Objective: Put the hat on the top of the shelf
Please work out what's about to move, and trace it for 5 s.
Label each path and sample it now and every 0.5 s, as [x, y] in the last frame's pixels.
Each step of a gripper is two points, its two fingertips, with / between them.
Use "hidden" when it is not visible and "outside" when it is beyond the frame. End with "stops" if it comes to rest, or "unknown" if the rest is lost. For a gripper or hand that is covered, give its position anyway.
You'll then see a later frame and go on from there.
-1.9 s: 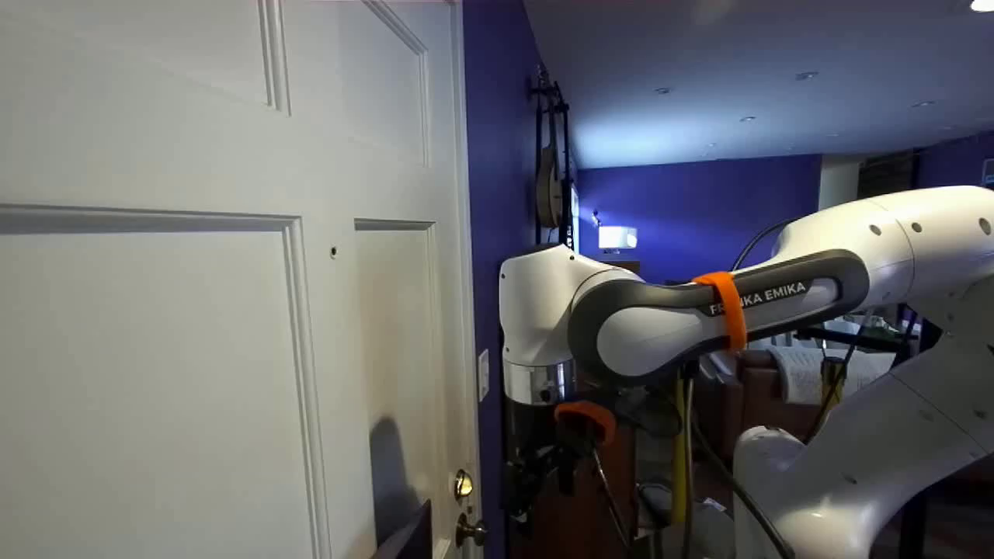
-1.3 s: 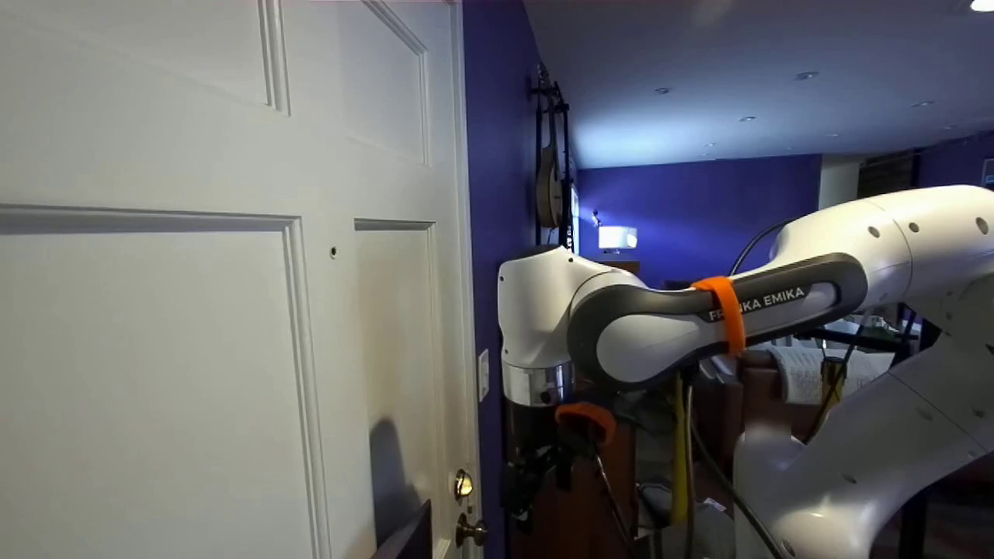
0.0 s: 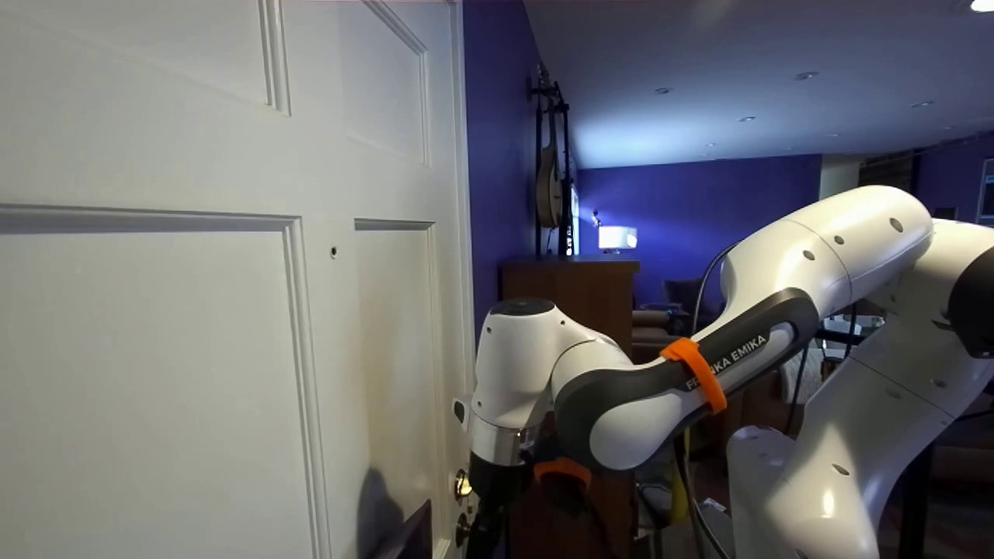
gripper: [493, 529]/outside [487, 521]/outside [467, 524]/outside [450, 542]/outside outside outside outside outside outside [403, 557]/outside outside

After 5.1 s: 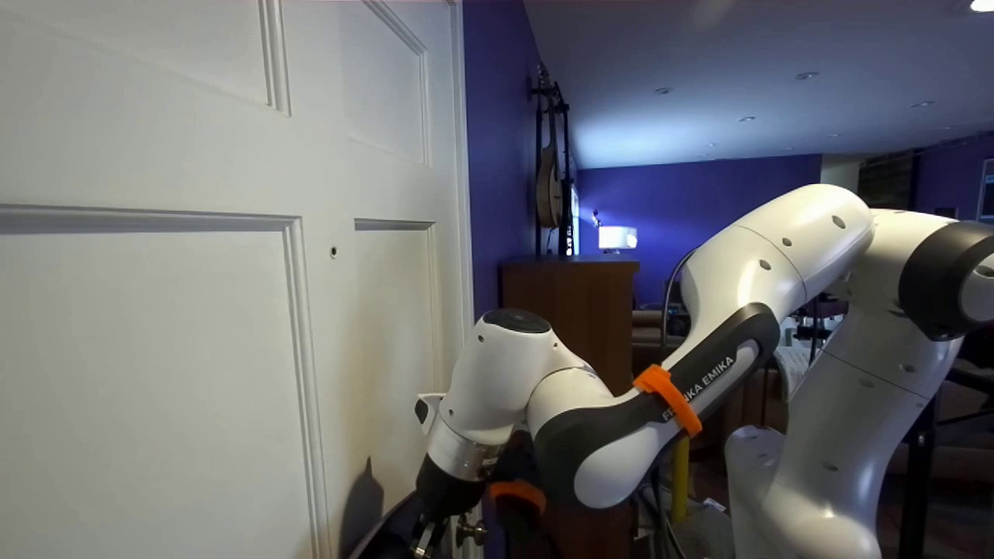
purple brimmed hat: [404, 540] [421, 537] [454, 530] [492, 511] [504, 475] [501, 441] [511, 323] [536, 282] [536, 279] [537, 279] [556, 266]
gripper: outside [428, 557]/outside [457, 545]/[456, 547] [515, 482]/[514, 484] [529, 429]/[528, 431] [525, 398]/[524, 399] [542, 290]/[540, 290] [565, 251]/[563, 250] [564, 251]/[562, 251] [564, 251]/[562, 251] [579, 241]/[578, 240]

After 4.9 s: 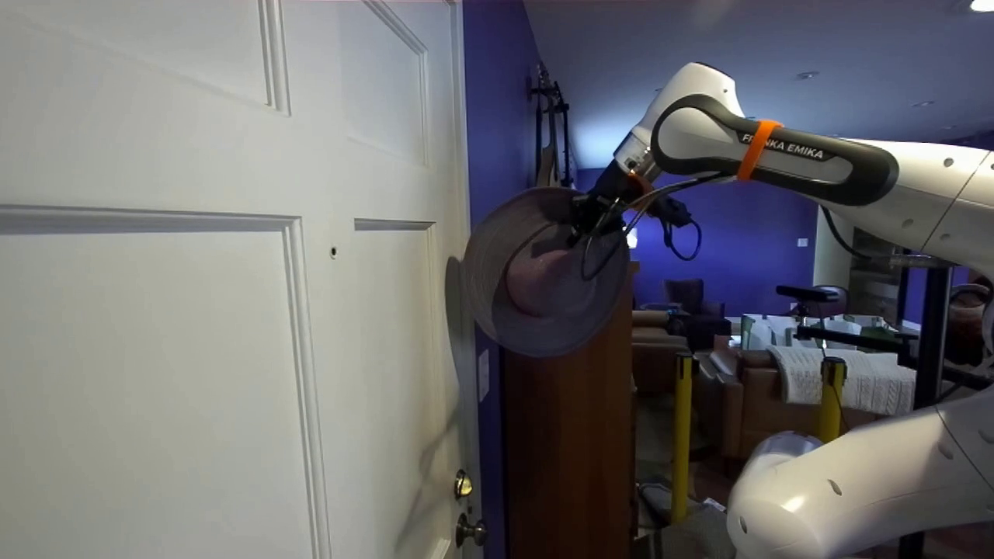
purple brimmed hat: [548, 272] [603, 232] [607, 225] [613, 229] [618, 225] [614, 222] [611, 219] [600, 213] [603, 220] [618, 216] [618, 215]
gripper: [573, 246]/[571, 245] [632, 210]/[631, 209] [632, 206]/[631, 205] [642, 210]/[641, 209] [645, 204]/[644, 203] [645, 203]/[644, 202] [644, 204]/[643, 203] [626, 193]/[625, 192] [627, 200]/[625, 199] [640, 195]/[639, 195] [640, 196]/[639, 195]

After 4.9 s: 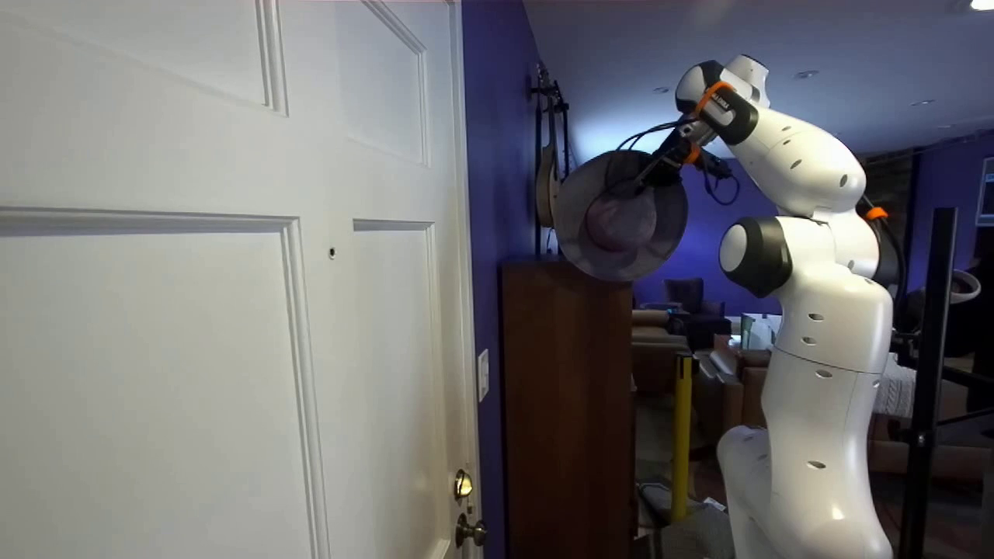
purple brimmed hat: [620, 216] [610, 213] [604, 216] [599, 221] [596, 224] [595, 225] [595, 225] [595, 228] [594, 232] [594, 235] [591, 239]
gripper: [640, 196]/[639, 195] [630, 195]/[629, 194] [626, 202]/[625, 201] [623, 209]/[622, 209] [612, 221]/[611, 220] [607, 226]/[606, 226] [607, 227]/[606, 227] [603, 233]/[602, 232] [602, 239]/[596, 232] [606, 235]/[592, 216] [612, 231]/[597, 209]

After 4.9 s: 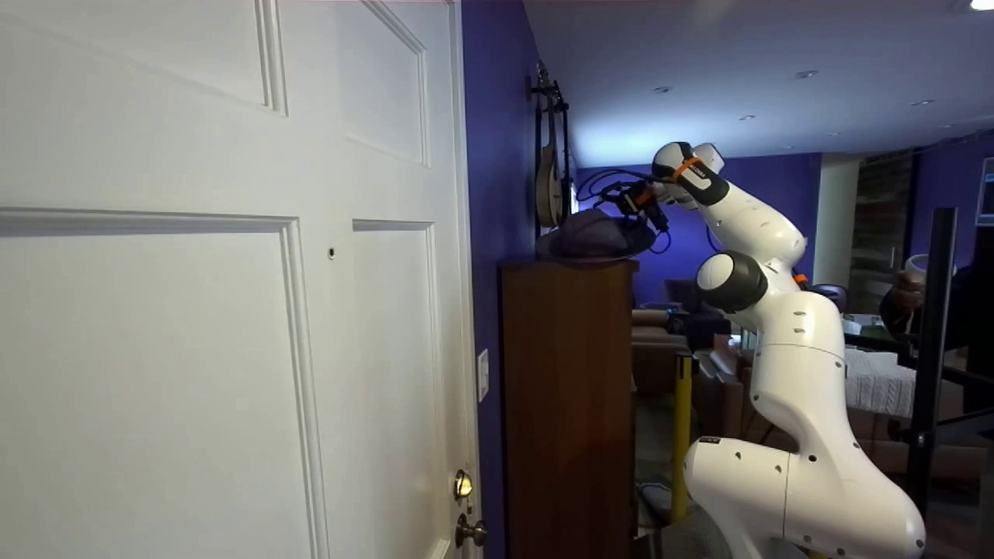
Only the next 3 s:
gripper: [612, 231]/[596, 209] [606, 220]/[593, 195] [607, 213]/[593, 186] [611, 210]/[590, 188] [601, 221]/[573, 206] [592, 224]/[562, 213] [588, 225]/[556, 216]

